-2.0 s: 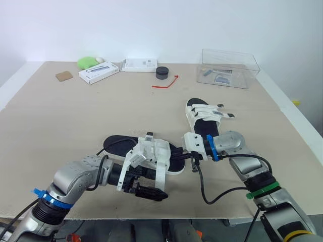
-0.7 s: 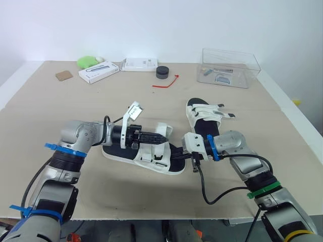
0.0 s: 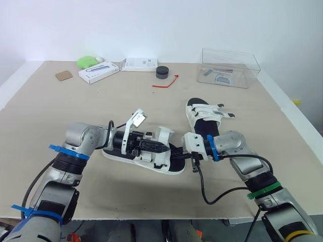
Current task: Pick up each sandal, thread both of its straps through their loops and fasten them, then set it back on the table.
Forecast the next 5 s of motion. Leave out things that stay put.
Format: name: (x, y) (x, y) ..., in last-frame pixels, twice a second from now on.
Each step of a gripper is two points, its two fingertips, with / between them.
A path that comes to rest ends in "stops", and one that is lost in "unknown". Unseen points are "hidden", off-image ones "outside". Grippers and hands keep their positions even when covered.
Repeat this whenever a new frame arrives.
left gripper: (170, 148)/(168, 150) (170, 143)/(168, 145) (172, 146)/(170, 148) (172, 137)/(170, 139) (172, 144)/(170, 146) (172, 145)/(170, 147) (171, 147)/(169, 148) (168, 156)/(166, 157) (169, 150)/(167, 152) (171, 155)/(169, 156) (171, 156)/(169, 157)

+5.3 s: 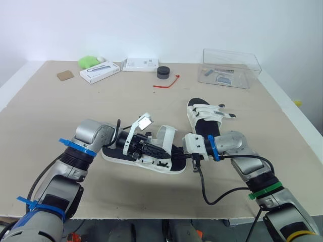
left gripper: (171, 156)/(169, 158) (171, 157)/(169, 159) (170, 158)/(168, 159) (170, 158)/(168, 159) (170, 160)/(168, 161) (172, 149)/(170, 151) (169, 158)/(167, 159) (164, 162)/(163, 165) (151, 160)/(148, 173) (151, 160)/(152, 178) (155, 166)/(160, 184)

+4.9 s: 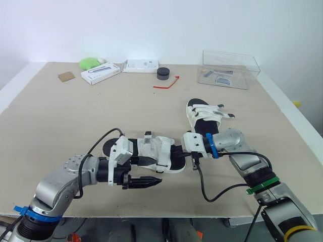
left gripper: (157, 162)/(163, 180) (149, 178)/(152, 196) (157, 168)/(162, 186) (157, 165)/(163, 180) (158, 172)/(162, 181) (153, 187)/(154, 191) (145, 188)/(150, 189) (140, 184)/(152, 162) (151, 189)/(162, 176) (157, 153)/(162, 149) (161, 133)/(162, 135)

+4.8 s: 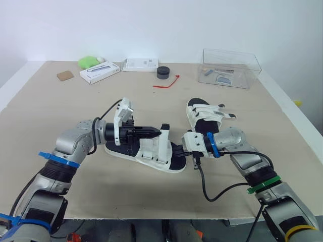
white and black sandal: (147, 150) (148, 150) (148, 150) (147, 150) (148, 150) (148, 150) (148, 149) (148, 147) (148, 144) (134, 135) (116, 125)
left gripper: (161, 131)/(161, 133) (161, 135)/(162, 137) (152, 126)/(157, 136) (163, 118)/(167, 132) (149, 117)/(151, 121) (139, 124)/(138, 136) (137, 129)/(135, 147) (142, 131)/(141, 142) (147, 133)/(147, 137) (135, 124)/(136, 127) (119, 113)/(120, 116)
right gripper: (167, 151)/(167, 155) (168, 151)/(168, 155) (168, 151)/(168, 155) (168, 151)/(168, 155) (168, 151)/(168, 155) (169, 151)/(169, 155) (169, 150)/(169, 154) (169, 148)/(169, 152) (170, 146)/(170, 150) (169, 137)/(167, 145) (169, 125)/(164, 139)

